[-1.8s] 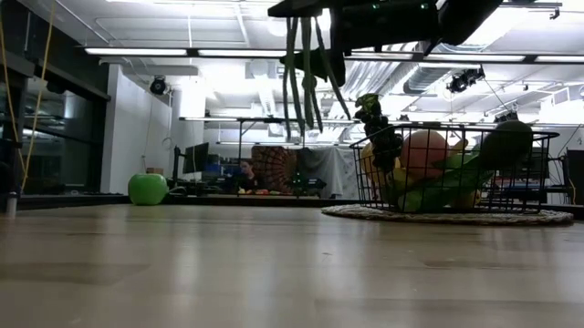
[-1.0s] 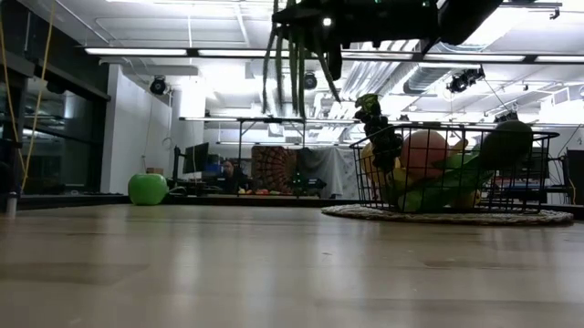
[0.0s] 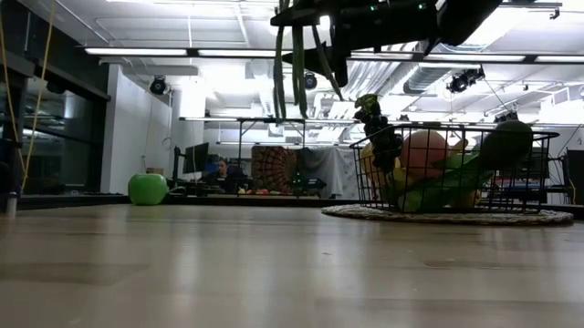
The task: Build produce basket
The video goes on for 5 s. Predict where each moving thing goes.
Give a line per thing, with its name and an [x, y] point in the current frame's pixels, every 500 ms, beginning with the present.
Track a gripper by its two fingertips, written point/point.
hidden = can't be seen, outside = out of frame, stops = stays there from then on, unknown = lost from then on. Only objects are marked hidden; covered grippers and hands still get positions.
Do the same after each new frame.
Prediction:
bunch of long green beans: [297, 44] [305, 46] [313, 47] [337, 44] [400, 35] [476, 38] [463, 55] [450, 72] [442, 87] stops
robot's left gripper: outside outside outside outside outside outside outside [406, 19]/[406, 16] [391, 53]/[393, 51] [393, 62]/[394, 60] [390, 91]/[392, 89]
robot's right gripper: [271, 25]/[281, 58] [272, 21]/[278, 46] [273, 26]/[276, 39] [293, 28]/[293, 28] [369, 29]/[369, 29] [444, 51]/[444, 51] [460, 68]/[460, 68] [454, 94]/[454, 94] [465, 115]/[465, 115] stops

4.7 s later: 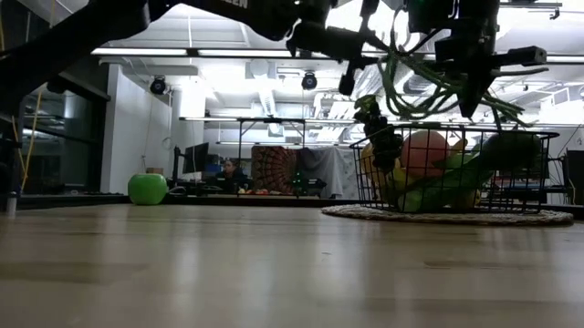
bunch of long green beans: [440, 86] [440, 94] [440, 101] [433, 113] [427, 118] [427, 118] [431, 115] [432, 110] [429, 106] [440, 114] [443, 116]
robot's left gripper: [399, 55]/[399, 53] [380, 115]/[381, 113] [400, 139]/[403, 137] [397, 140]/[400, 137] [394, 143]/[397, 139] [392, 142]/[395, 139] [394, 141]/[397, 138] [394, 141]/[397, 138] [391, 144]/[397, 138] [383, 146]/[399, 130] [385, 118]/[399, 100]
robot's right gripper: [468, 116]/[468, 116] [468, 117]/[468, 117] [462, 117]/[462, 117] [479, 146]/[479, 146] [465, 158]/[463, 158] [469, 160]/[455, 161] [473, 148]/[443, 145] [458, 124]/[433, 118] [457, 91]/[441, 85] [454, 104]/[439, 98] [464, 111]/[449, 104]

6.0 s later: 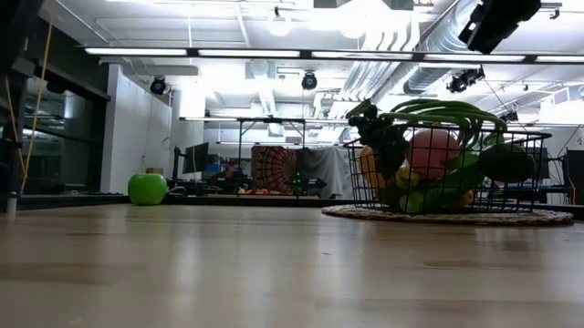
robot's right gripper: [469, 47]/[469, 47] [524, 103]/[524, 103] [477, 136]/[477, 136] [462, 132]/[462, 132] [463, 114]/[463, 114] [462, 120]/[462, 120] [491, 136]/[491, 136] [496, 124]/[496, 124] [510, 104]/[510, 104] [530, 147]/[530, 147] [501, 142]/[501, 142]

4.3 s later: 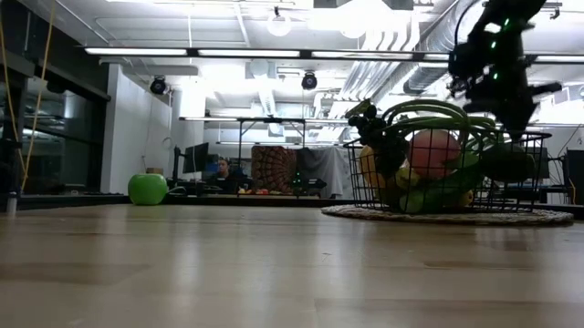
robot's left gripper: outside outside outside outside outside outside outside [168, 76]/[190, 74] [144, 137]/[169, 145] [146, 146]/[171, 153] [144, 160]/[164, 163]
robot's right gripper: [519, 137]/[519, 137] [509, 147]/[509, 147] [491, 122]/[491, 122] [441, 8]/[441, 8] outside outside outside outside outside [369, 9]/[369, 9] [373, 21]/[373, 21]

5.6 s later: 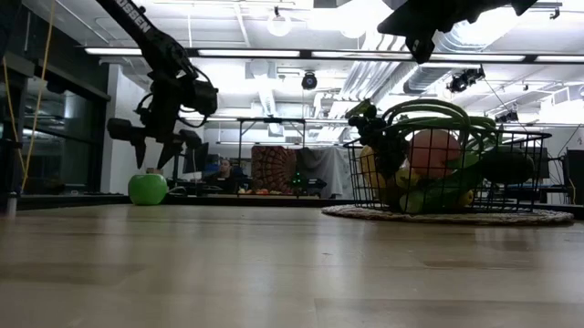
green apple: [148, 189] [148, 189] [148, 189] [147, 189] [147, 189] [151, 182] [194, 181] [262, 183] [331, 186] [313, 187] [295, 188]
robot's left gripper: [139, 167]/[156, 169] [145, 168]/[157, 168] [141, 170]/[152, 171] [141, 169]/[152, 170] [141, 173]/[151, 174] [147, 174]/[148, 174] [168, 139]/[168, 139] [200, 89]/[200, 89] [248, 79]/[248, 79] [274, 51]/[274, 50] [265, 64]/[271, 53]
robot's right gripper: [376, 30]/[376, 30] [377, 32]/[377, 32] [378, 34]/[378, 34] [378, 34]/[378, 34] [379, 35]/[379, 35] [379, 36]/[379, 36] [380, 38]/[380, 38] [370, 17]/[370, 17] stops

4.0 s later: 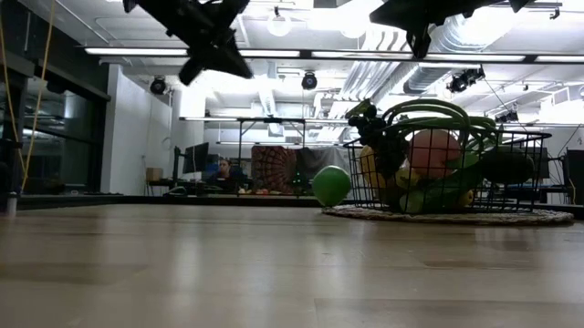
green apple: [331, 186] [313, 187] [295, 188] [274, 189] [258, 190] [256, 190] [256, 191] [258, 191] [266, 169] [279, 76] [265, 11]
robot's left gripper: [248, 79]/[248, 79] [274, 51]/[274, 50] [265, 64]/[271, 53] [277, 87]/[287, 79] [259, 154]/[272, 156] [250, 168]/[266, 168] [252, 185]/[271, 182] [254, 186]/[269, 184] [258, 175]/[273, 172] [275, 90]/[285, 76] outside
robot's right gripper: [368, 20]/[368, 20] [368, 20]/[368, 20] [367, 21]/[367, 21] [368, 22]/[368, 22] [368, 25]/[368, 25] [366, 36]/[366, 36] [361, 44]/[361, 44] [362, 44]/[362, 44] [362, 44]/[362, 44] [361, 43]/[361, 43] [360, 34]/[360, 34]

